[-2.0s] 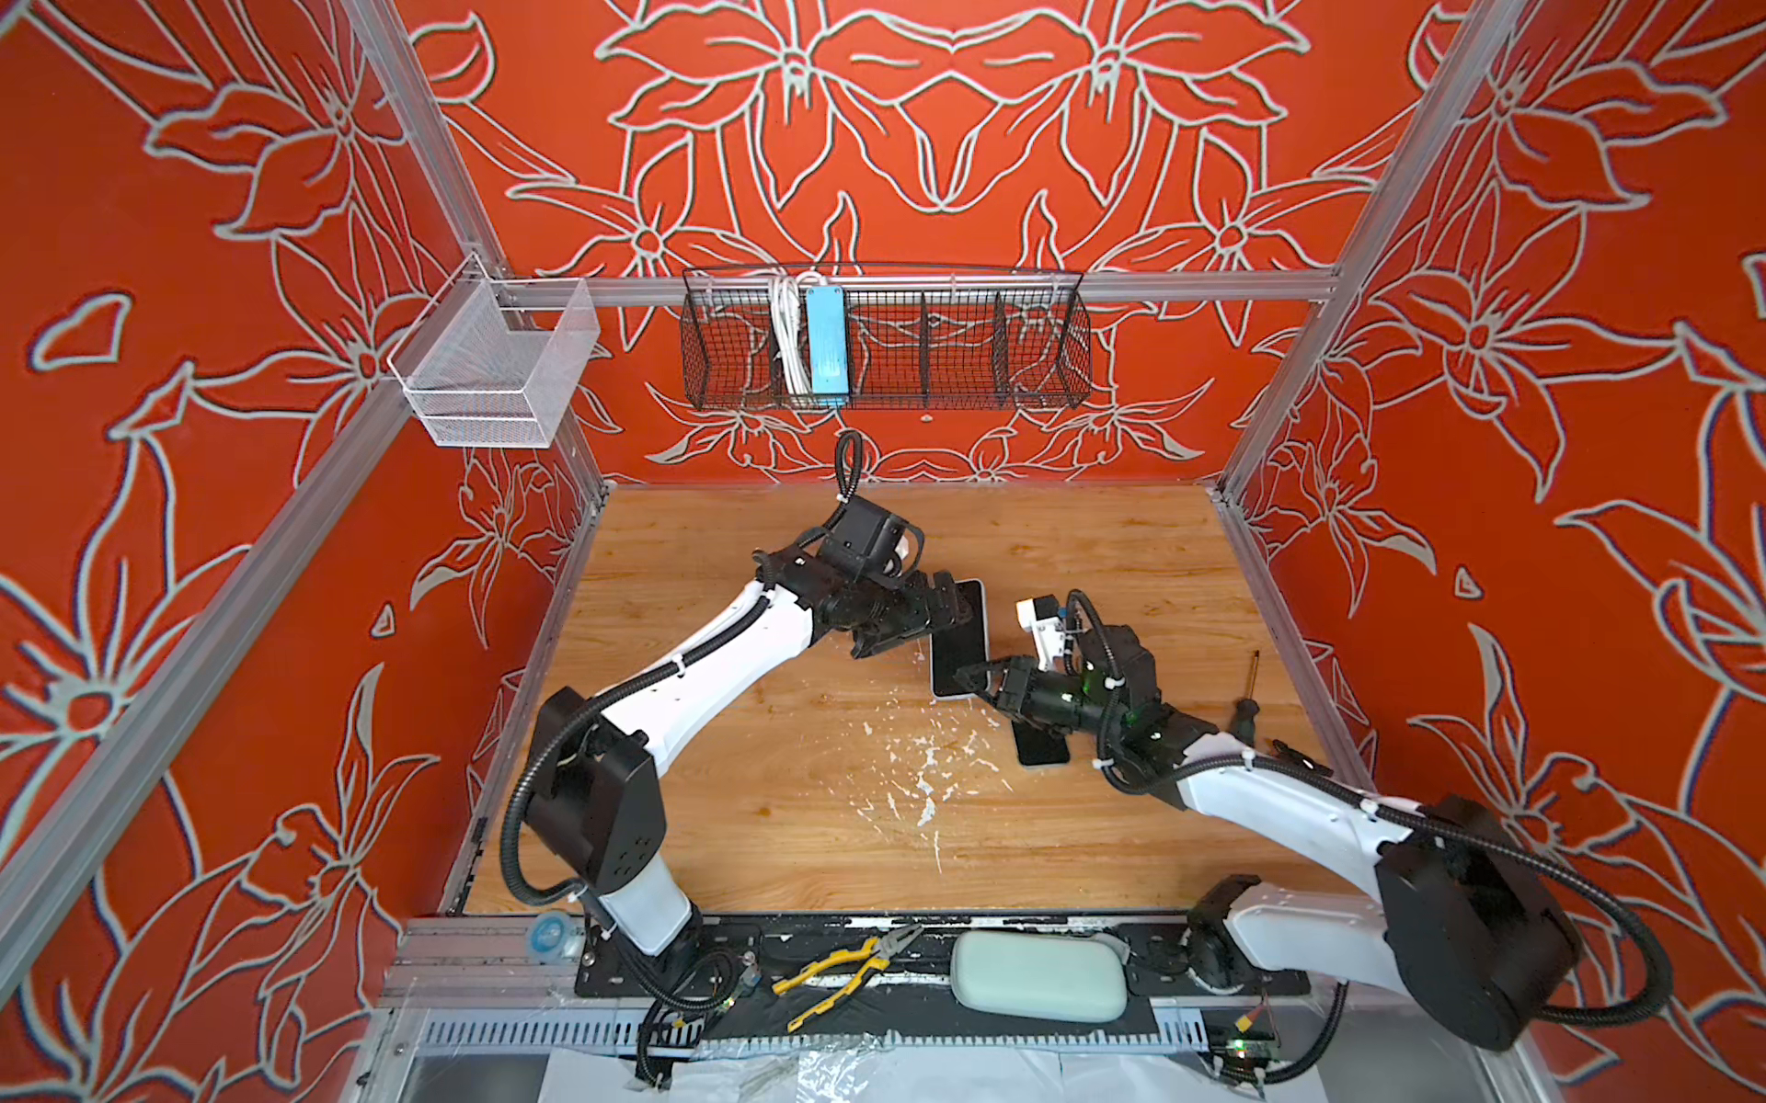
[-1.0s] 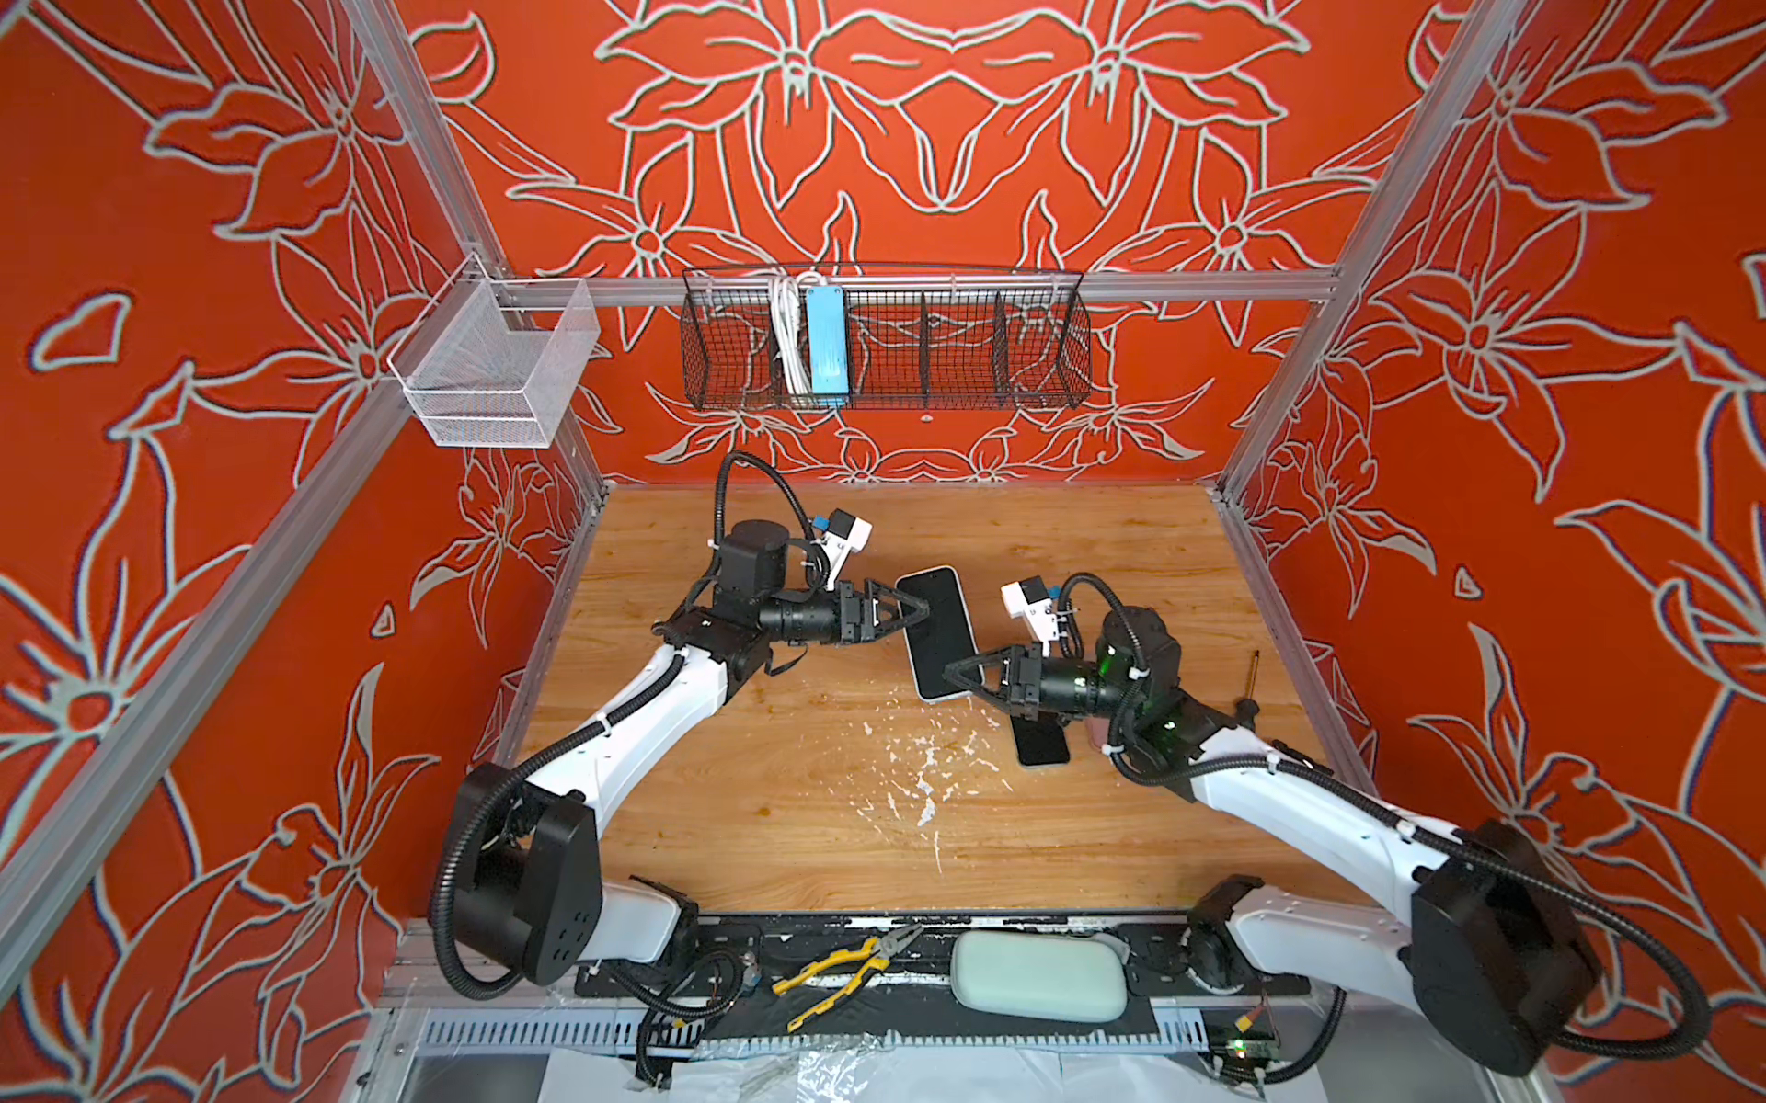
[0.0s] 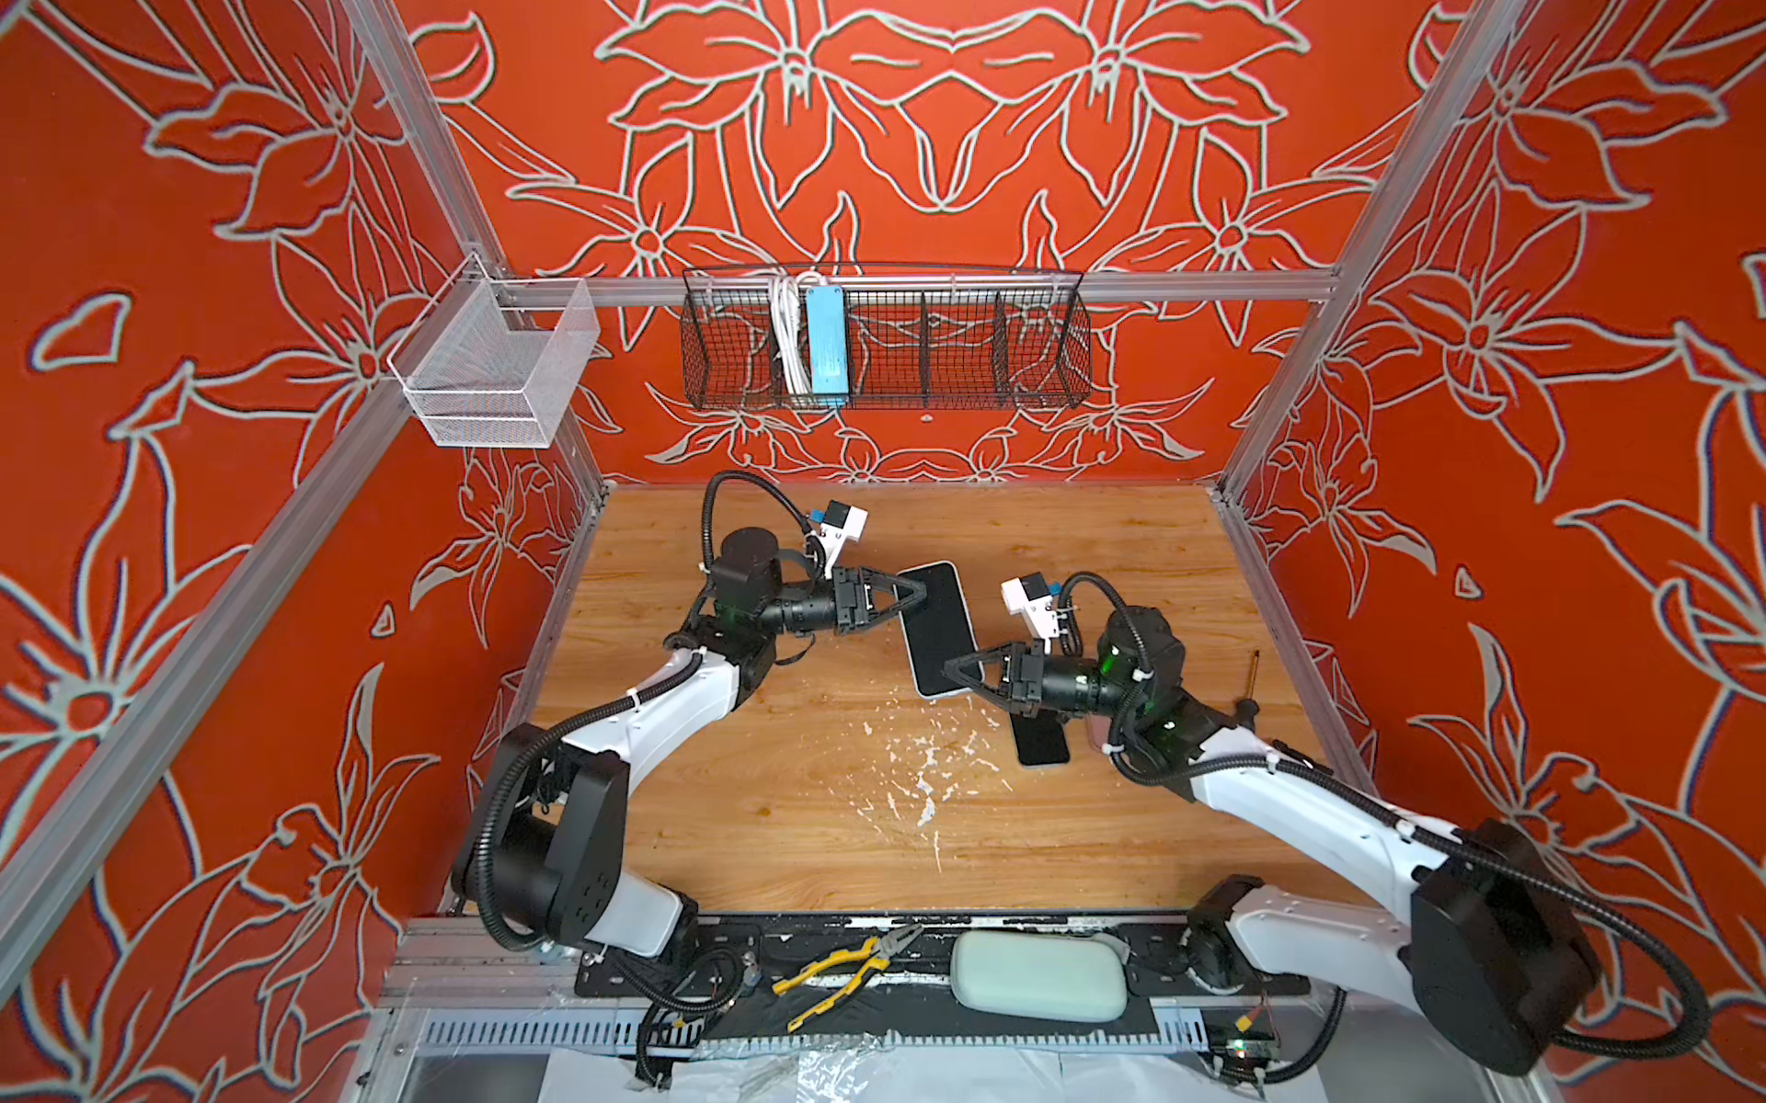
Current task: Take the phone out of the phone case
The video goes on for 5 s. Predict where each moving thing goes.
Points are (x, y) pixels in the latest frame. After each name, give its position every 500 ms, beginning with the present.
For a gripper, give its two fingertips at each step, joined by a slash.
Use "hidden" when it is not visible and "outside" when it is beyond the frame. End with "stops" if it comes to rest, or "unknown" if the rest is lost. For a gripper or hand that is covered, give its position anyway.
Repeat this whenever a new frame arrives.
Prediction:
black phone in white case: (938, 629) (938, 627) (938, 622) (938, 613) (931, 611) (926, 604) (923, 585) (923, 564) stops
robot's left gripper: (918, 600)/(924, 594) (919, 596)/(923, 591) (921, 589)/(922, 587) (922, 578)/(924, 576) (910, 579)/(912, 576) (905, 573)/(907, 570) (895, 547)/(896, 544) (888, 534)/(888, 532) stops
robot's right gripper: (945, 668)/(946, 670) (945, 667)/(945, 669) (941, 666)/(942, 668) (941, 663)/(943, 667) (934, 658)/(938, 667) (939, 655)/(945, 666) (966, 638)/(975, 650) (970, 640)/(979, 642) (946, 637)/(951, 634) (935, 626)/(939, 623) (940, 623)/(945, 621)

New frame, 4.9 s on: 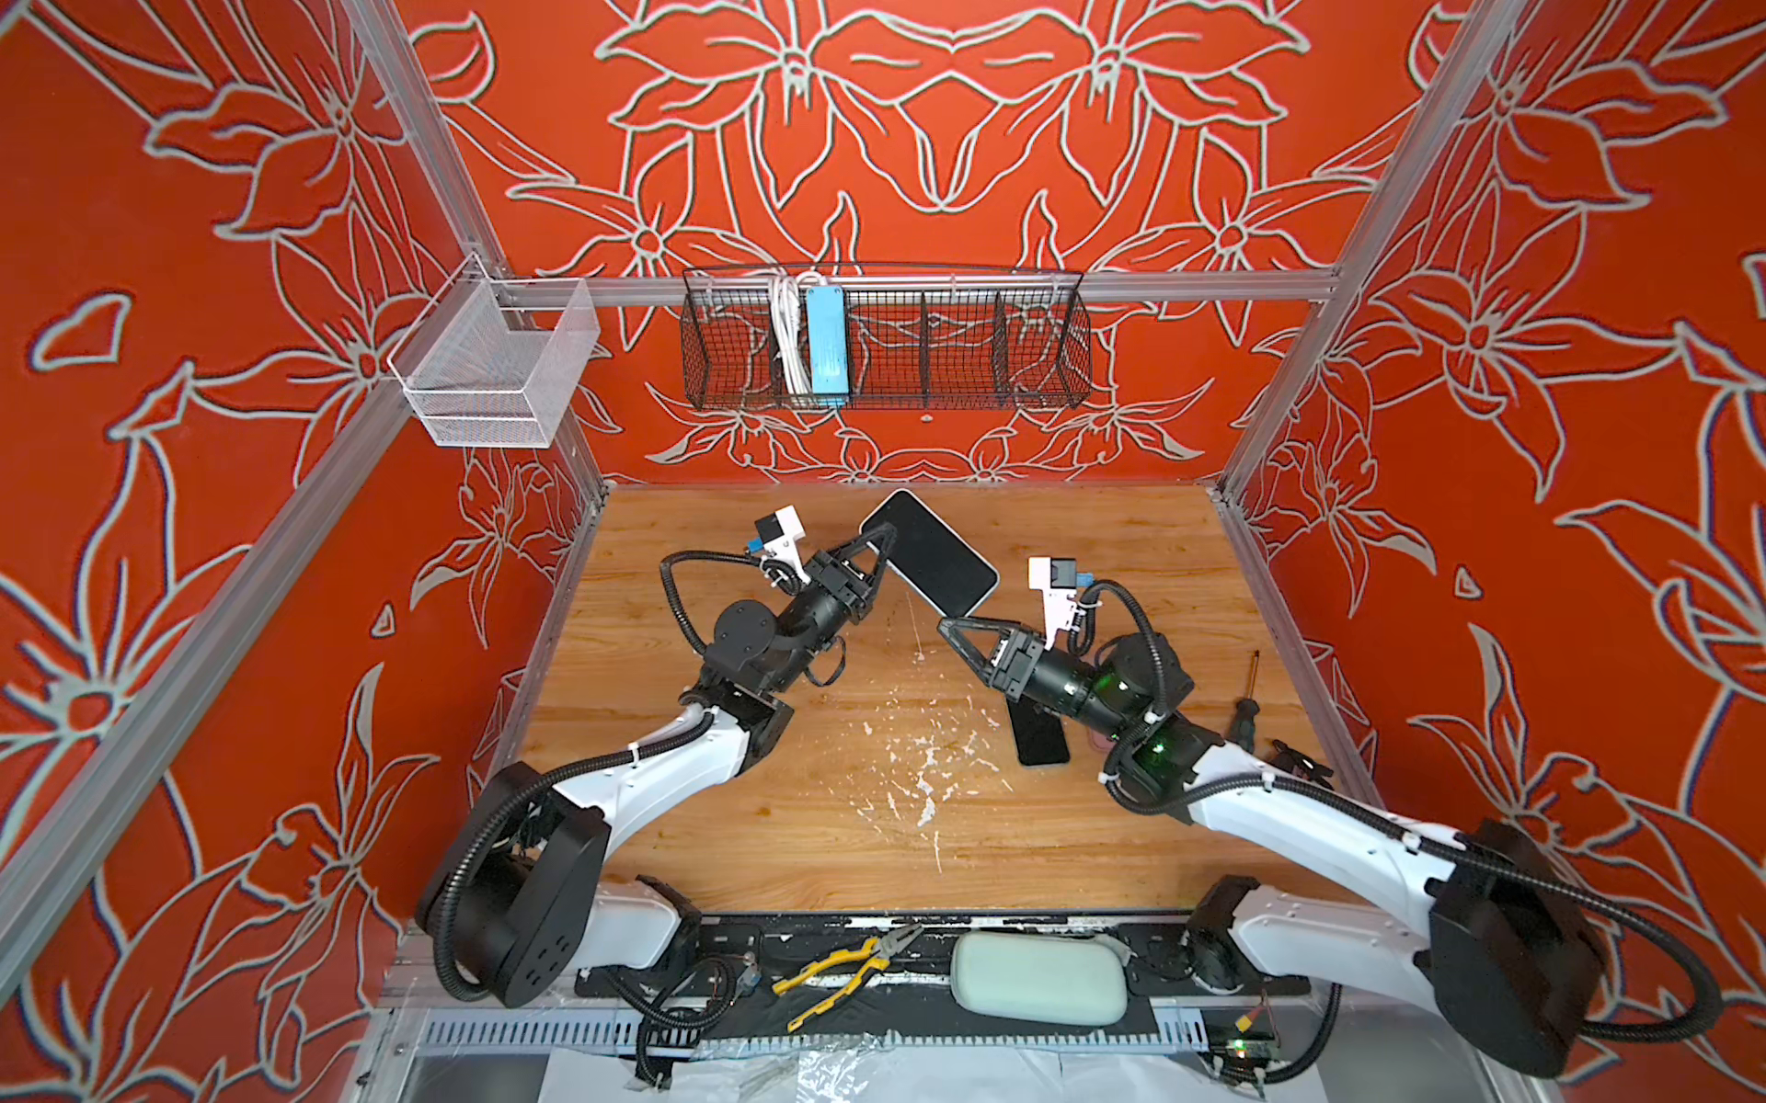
black phone in white case: (927, 554) (935, 557) (935, 557) (936, 558) (937, 559) (945, 550) (960, 527) (955, 530) stops
robot's left gripper: (893, 531)/(892, 529) (898, 535)/(898, 532) (898, 535)/(897, 532) (892, 551)/(891, 547) (899, 547)/(897, 543) (908, 540)/(907, 536) (920, 508)/(917, 504) (915, 509)/(913, 506) (929, 519)/(927, 515) stops
robot's right gripper: (940, 624)/(945, 621) (933, 620)/(936, 618) (930, 619)/(933, 617) (929, 627)/(933, 624) (935, 620)/(939, 615) (941, 613)/(947, 608) (943, 643)/(951, 639) (958, 654)/(972, 637) (965, 625)/(973, 612) (960, 604)/(971, 598) (959, 598)/(963, 596)

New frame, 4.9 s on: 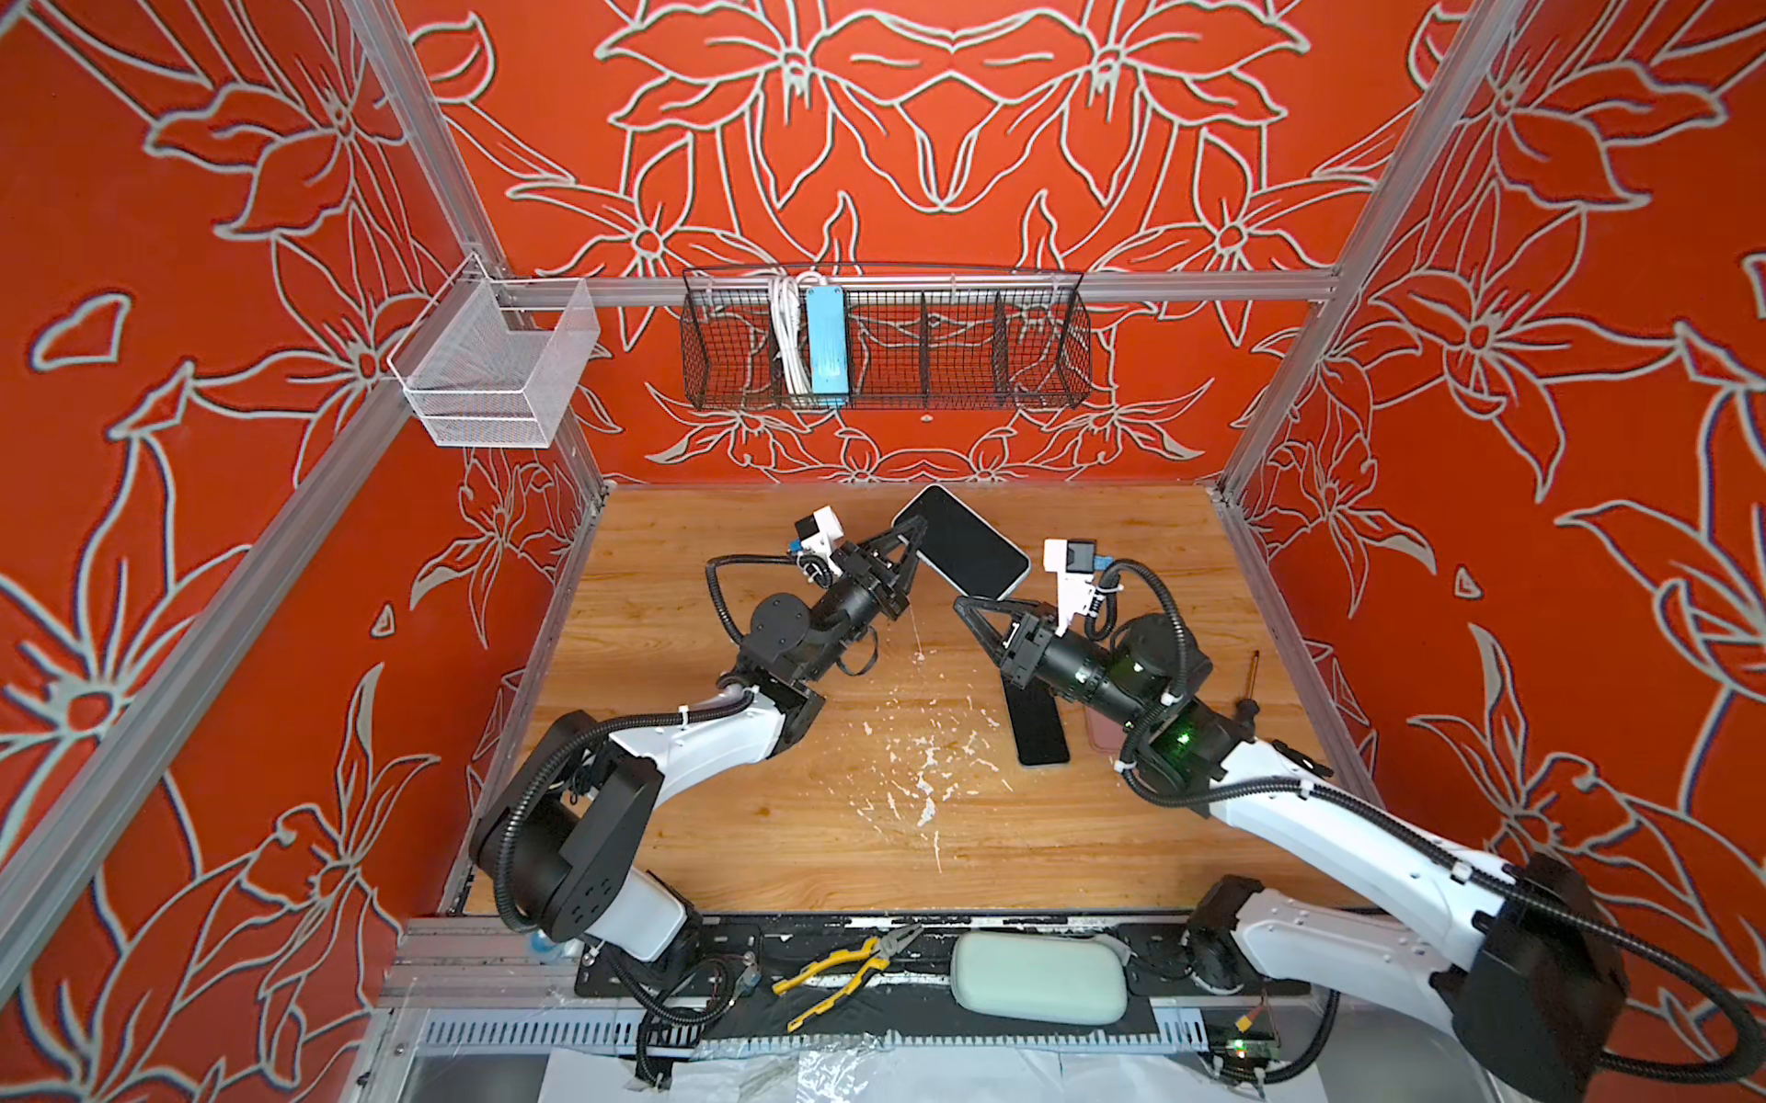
black phone in white case: (960, 543) (952, 540) (950, 538) (962, 538) (966, 536) (976, 531) (991, 525) (958, 544) (925, 560) stops
robot's left gripper: (926, 526)/(924, 522) (915, 525)/(914, 521) (915, 523)/(914, 519) (925, 526)/(923, 522) (931, 523)/(929, 518) (936, 520)/(934, 515) (953, 497)/(950, 493) (931, 513)/(931, 509) (913, 516)/(915, 515) stops
robot's right gripper: (959, 599)/(963, 597) (952, 595)/(957, 592) (952, 593)/(957, 588) (960, 592)/(966, 587) (969, 586)/(974, 580) (968, 588)/(974, 582) (979, 611)/(988, 607) (1022, 617)/(1043, 605) (996, 606)/(1026, 575) (987, 623)/(1007, 595) (958, 642)/(967, 618)

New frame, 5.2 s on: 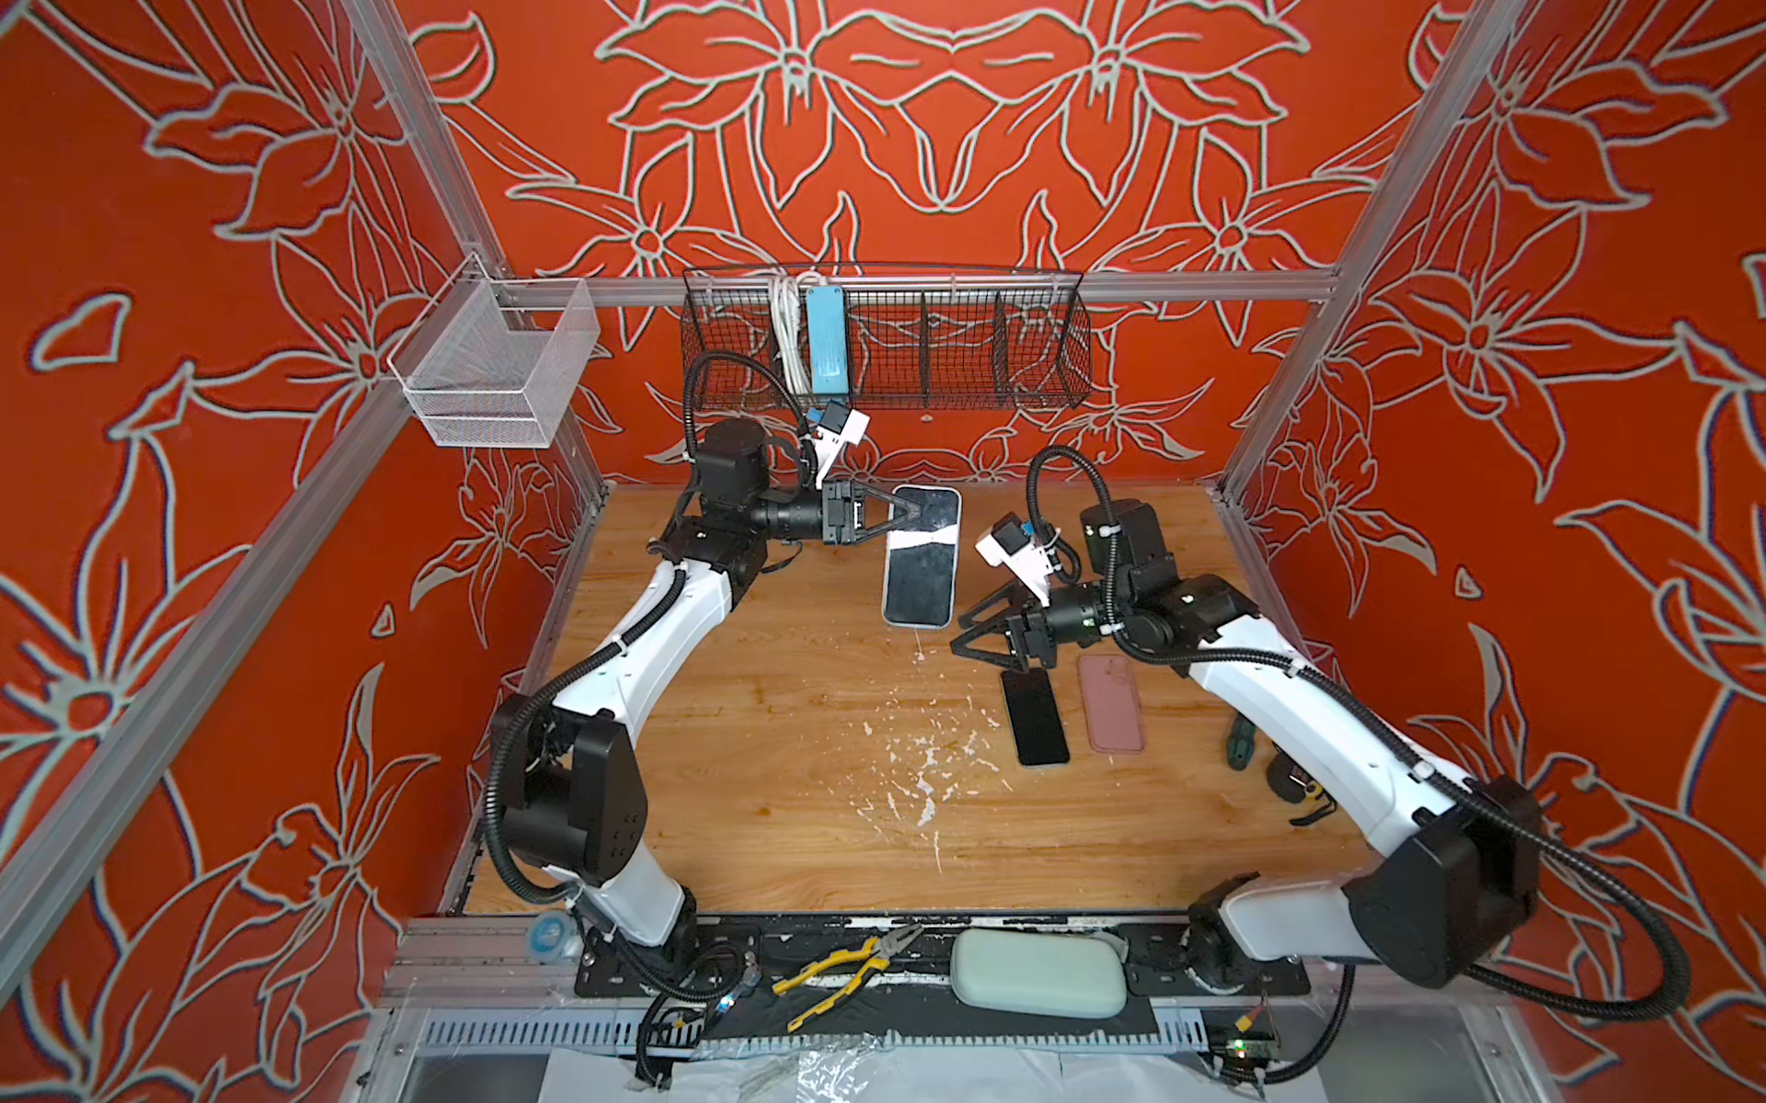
robot's left gripper: (918, 514)/(918, 514) (931, 521)/(931, 521) (933, 527)/(933, 527) (938, 528)/(938, 528) (941, 518)/(941, 518) (938, 514)/(938, 513) (934, 522)/(934, 522) (933, 518)/(932, 518) (935, 533)/(934, 533) (950, 531)/(949, 530) (937, 506)/(938, 505)
robot's right gripper: (953, 647)/(960, 624) (950, 636)/(952, 623) (949, 642)/(949, 635) (937, 653)/(939, 644) (922, 669)/(924, 661) (923, 667)/(925, 655) (922, 662)/(922, 655) (914, 663)/(914, 656) (901, 682)/(902, 673) (902, 680)/(903, 676) (960, 662)/(963, 649)

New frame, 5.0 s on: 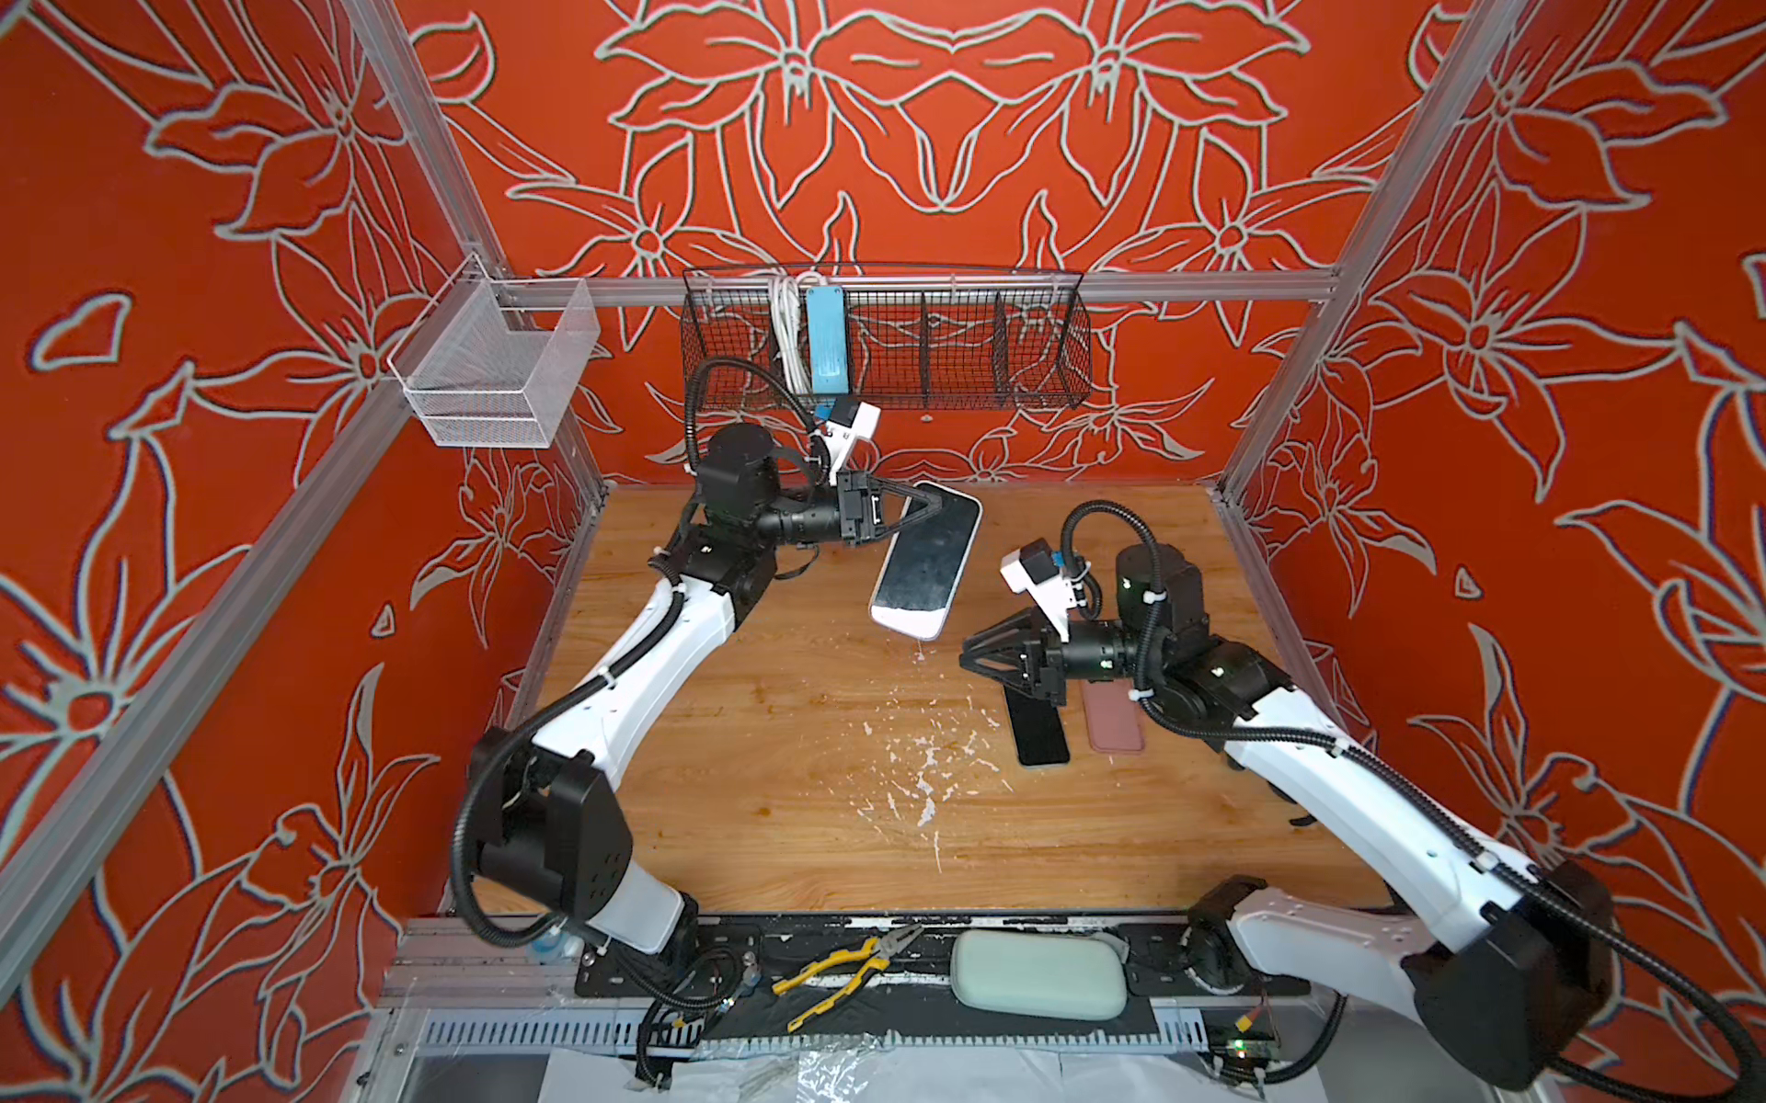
black phone in white case: (924, 560) (880, 604) (878, 579) (885, 574) (891, 571) (894, 566) (891, 554) (901, 553) stops
robot's left gripper: (937, 506)/(938, 505) (861, 562)/(862, 559) (849, 545)/(849, 541) (857, 538)/(856, 534) (864, 539)/(864, 535) (871, 531)/(870, 528) (865, 519)/(863, 516) (873, 512)/(871, 509) (888, 513)/(887, 510) stops
robot's right gripper: (960, 662)/(963, 649) (952, 640)/(969, 630) (926, 646)/(947, 648) (919, 637)/(938, 640) (916, 632)/(935, 635) (919, 625)/(938, 628) stops

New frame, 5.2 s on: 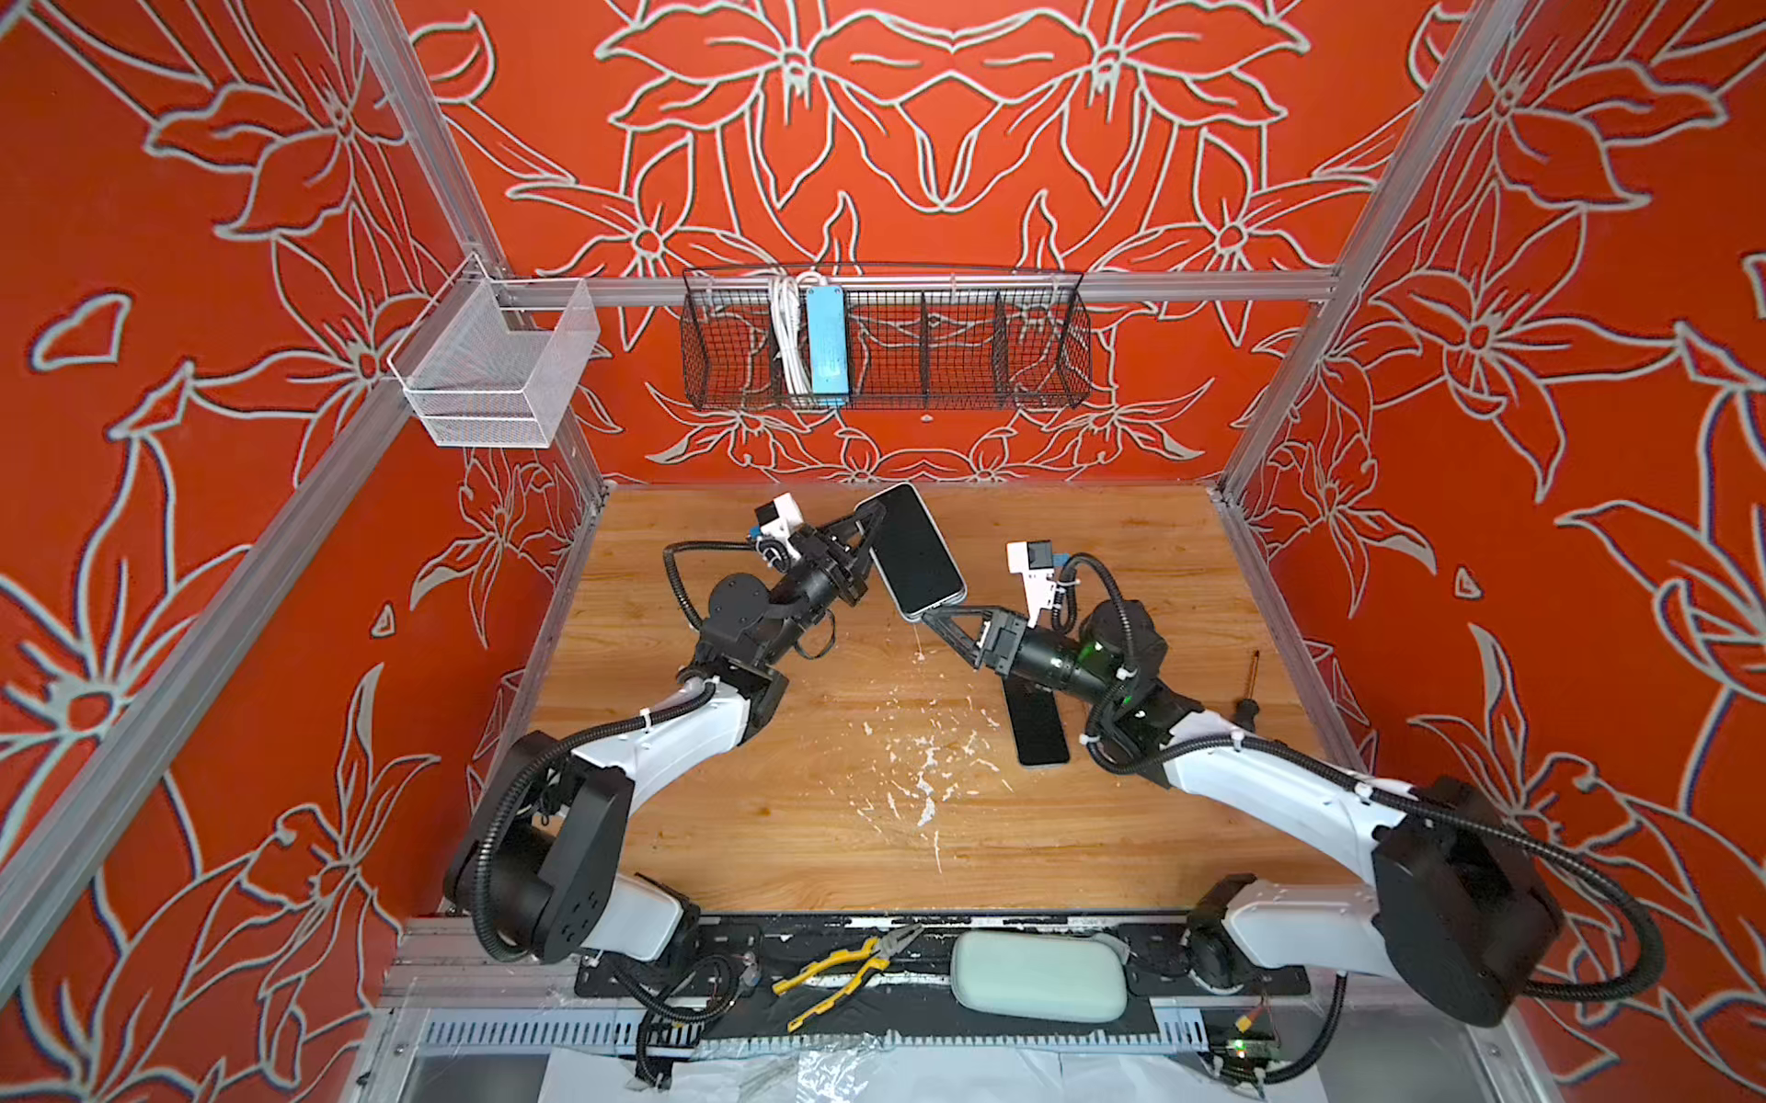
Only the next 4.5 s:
robot's left gripper: (886, 514)/(885, 510) (890, 515)/(888, 511) (891, 515)/(890, 512) (902, 505)/(901, 502) (901, 514)/(899, 511) (898, 538)/(896, 518) (887, 540)/(885, 505) (873, 590)/(865, 547) (908, 624)/(895, 568) (924, 602)/(906, 543)
robot's right gripper: (927, 610)/(942, 612) (936, 581)/(943, 585) (930, 585)/(930, 589) (941, 590)/(941, 593) (941, 595)/(941, 596) (946, 581)/(945, 583) (947, 579)/(947, 580) (939, 579)/(939, 581) (926, 579)/(926, 580) (925, 576)/(924, 577)

